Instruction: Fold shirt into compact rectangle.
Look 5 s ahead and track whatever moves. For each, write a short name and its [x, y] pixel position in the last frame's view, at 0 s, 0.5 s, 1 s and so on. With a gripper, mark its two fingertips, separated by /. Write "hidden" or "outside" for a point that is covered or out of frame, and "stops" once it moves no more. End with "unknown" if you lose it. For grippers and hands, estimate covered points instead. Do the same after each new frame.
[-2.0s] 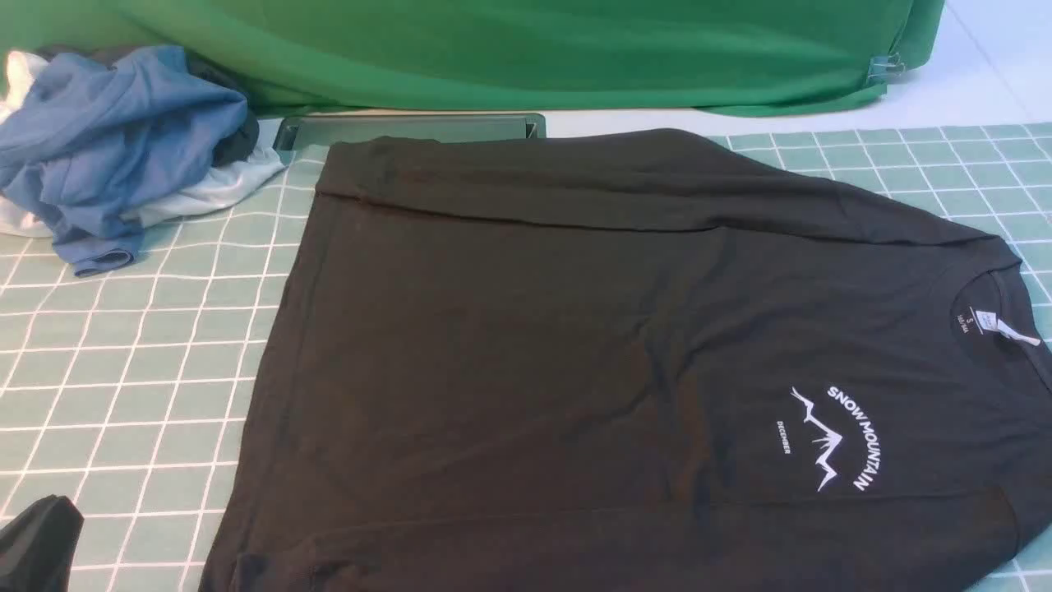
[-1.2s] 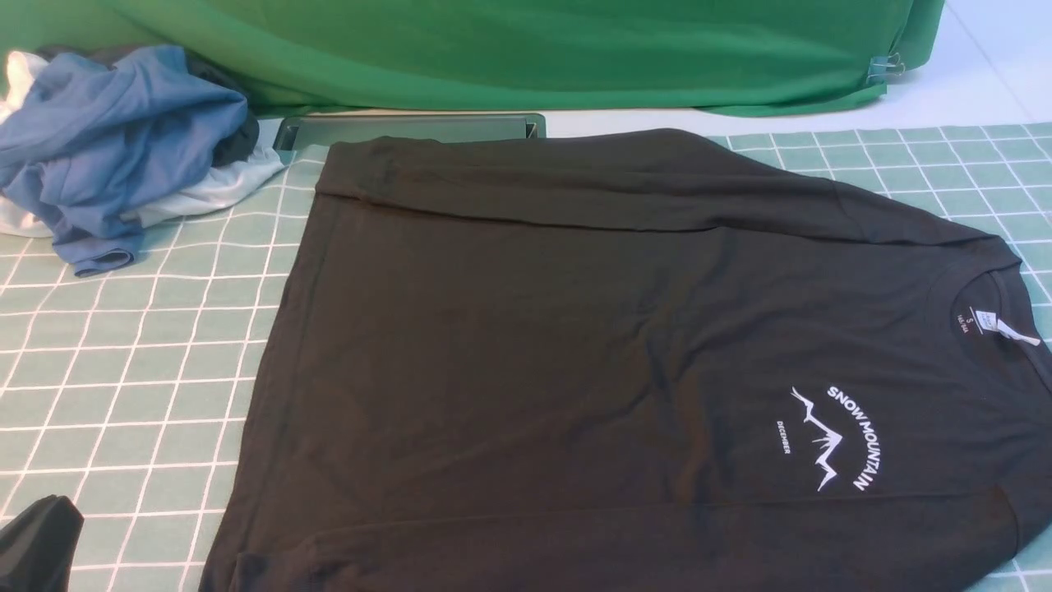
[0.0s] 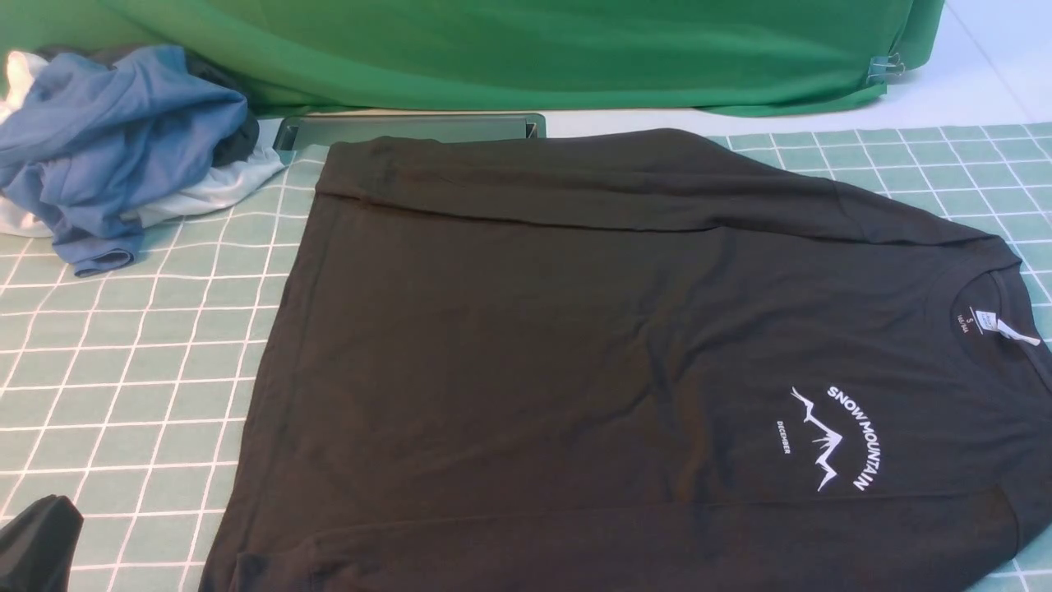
robot's left gripper: [54, 518]/[57, 517] [81, 486]/[81, 484] [52, 467]/[52, 465] [97, 453]/[100, 452] [253, 571]/[270, 566] [237, 563]/[298, 545] [243, 570]/[303, 551] [257, 568]/[286, 557] [256, 496]/[260, 495] [274, 249]/[278, 247] [294, 288]/[297, 287]
robot's right gripper: outside outside outside outside [1046, 404]/[1050, 402] [1041, 384]/[1050, 381] [1037, 372]/[1050, 368] [1034, 354]/[1050, 350] [1017, 382]/[1038, 377] [1011, 378]/[1035, 372] [1009, 377]/[1036, 370]

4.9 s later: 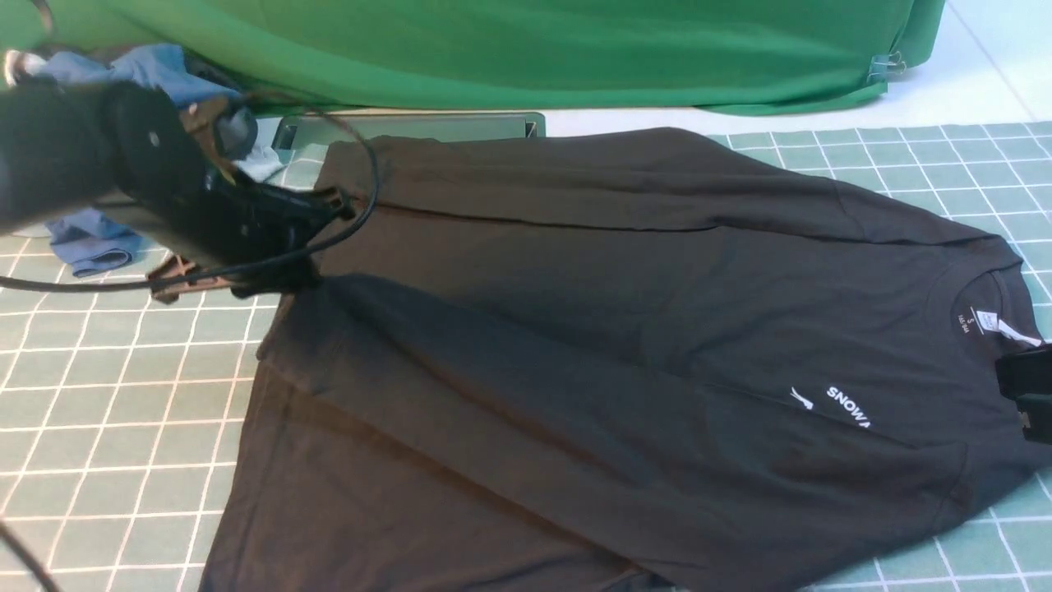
robot's left gripper: [303, 279]/[306, 277] [286, 233]/[309, 221] [363, 184]/[396, 157] [349, 211]/[377, 189] [347, 199]/[375, 175] [362, 204]/[385, 180] [380, 187]/[382, 185] [365, 108]/[367, 106] [356, 162]/[359, 161] [321, 333]/[324, 332] [250, 378]/[284, 369]

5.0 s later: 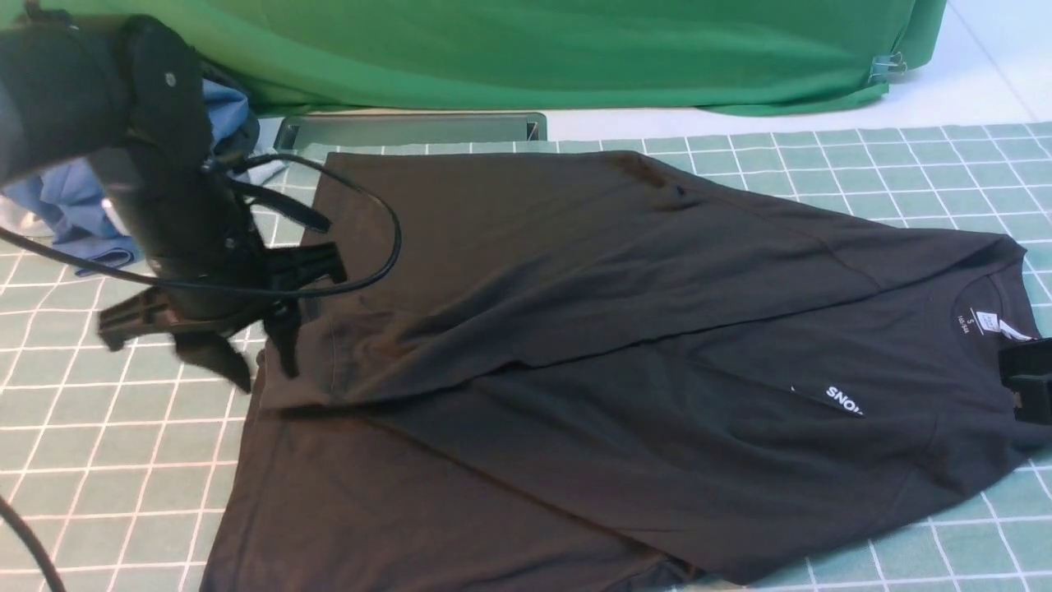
black long-sleeved shirt: [603, 373] [603, 373] [603, 373] [601, 374] [600, 376] [598, 377] [598, 377] [598, 377] [602, 385] [615, 416] [619, 401]
robot's left gripper: [250, 378]/[284, 369] [219, 560]/[269, 544] outside outside [186, 581]/[189, 580] [172, 575]/[176, 574] [174, 571]/[177, 571] [176, 570]/[179, 569] [170, 564]/[174, 563] outside [217, 502]/[220, 501]
robot's right gripper: [1013, 367]/[1024, 366] [1011, 366]/[1025, 364] [1011, 354]/[1025, 353] [1009, 349]/[1026, 347] [956, 418]/[994, 408] outside/[798, 548] outside/[777, 518] [746, 565]/[757, 511] [752, 549]/[754, 538] outside [822, 472]/[829, 462]

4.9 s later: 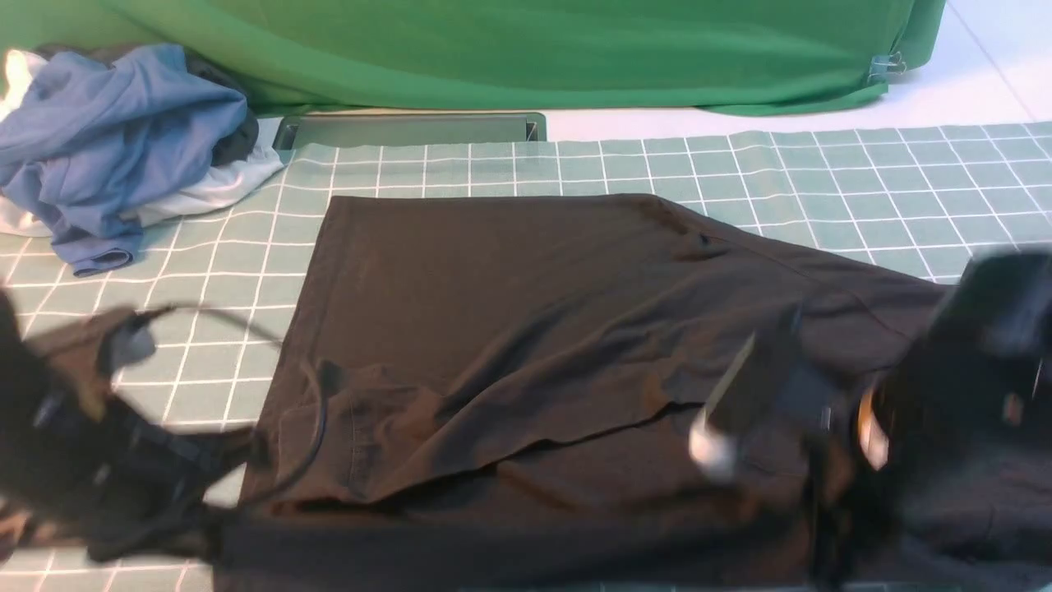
black long-sleeved shirt: [616, 411] [632, 361] [644, 314] [644, 296] stops
robot's left gripper: [198, 545]/[201, 544] [280, 294]/[282, 293] [329, 205]/[330, 204] [326, 178]/[327, 178] [304, 181]/[316, 176] [296, 205]/[335, 189] [235, 83]/[260, 74] [247, 326]/[255, 323] [248, 393]/[304, 365] [281, 374]/[323, 352] [300, 356]/[302, 355]
robot's right gripper: [826, 525]/[832, 515] [788, 305]/[796, 298] [721, 236]/[728, 231] [689, 183]/[697, 179] [715, 193]/[723, 190] [702, 198]/[741, 185] [809, 33]/[815, 30] [976, 162]/[980, 161] [1021, 315]/[1024, 314] [1009, 312]/outside [1002, 345]/[1021, 347]

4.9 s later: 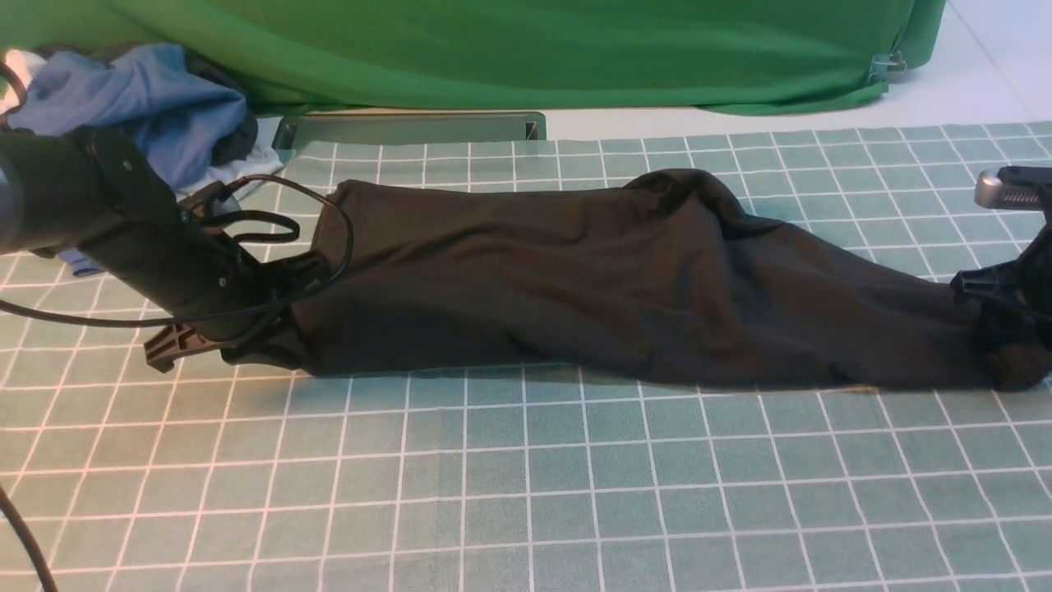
black long-sleeved shirt: [644, 291] [640, 308] [636, 325] [633, 339] [641, 338] [660, 335] [671, 334] [671, 334] [664, 328] [621, 327] [546, 333]
robot's left gripper: [300, 355]/[302, 354] [261, 363]/[263, 362] [254, 410]/[263, 407] [222, 337]/[282, 314] [223, 320]/[286, 296] [180, 343]/[235, 329] [317, 298]/[322, 295] [318, 428]/[322, 426] [237, 333]/[242, 332] [140, 275]/[144, 273] [150, 254]/[154, 252]
robot's right gripper: [986, 344]/[1037, 348] outside outside outside [1048, 378]/outside outside outside outside outside [757, 168]/[768, 169] [408, 214]/[421, 215]

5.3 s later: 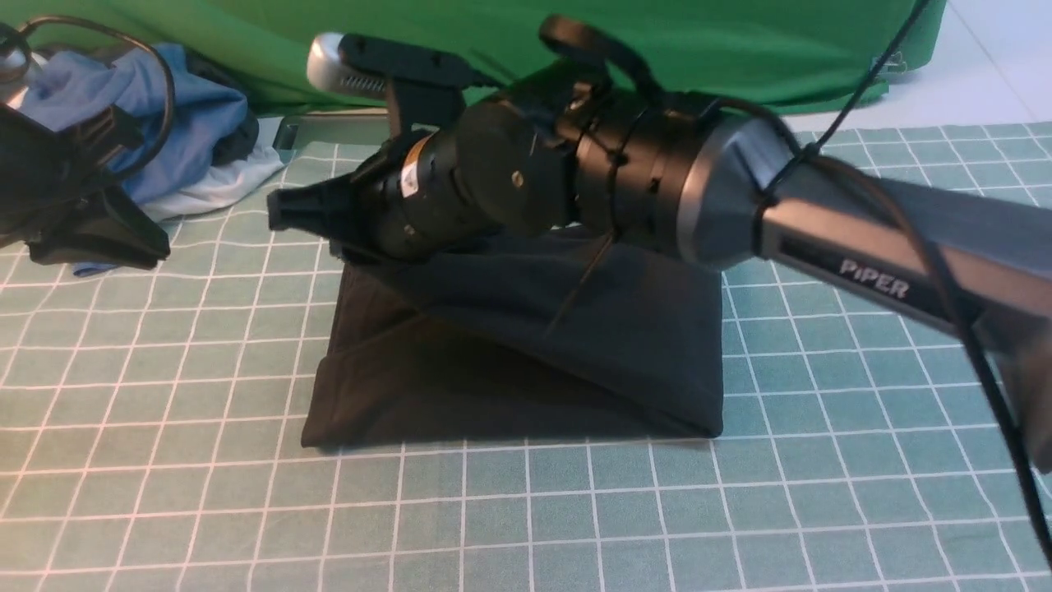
black long-sleeved shirt: [523, 337] [518, 335] [518, 335] [518, 335] [533, 345] [611, 390] [626, 401] stops
robot's left gripper: [153, 251]/[157, 248] [149, 250]/[153, 247] [149, 266]/[153, 263] [148, 272]/[152, 270] [150, 281]/[154, 278] [150, 300]/[154, 297] [147, 332]/[151, 329] [147, 330]/[151, 327] [142, 321]/[146, 318] [130, 320]/[135, 317] [129, 317]/[134, 314]
robot's right gripper: [335, 241]/[348, 242] [315, 264]/[379, 258] [693, 241]/[701, 239] [657, 419]/[726, 413] [683, 436]/[694, 435] [815, 486]/[825, 482] [841, 496]/[869, 484] [884, 356]/[907, 346] outside outside outside

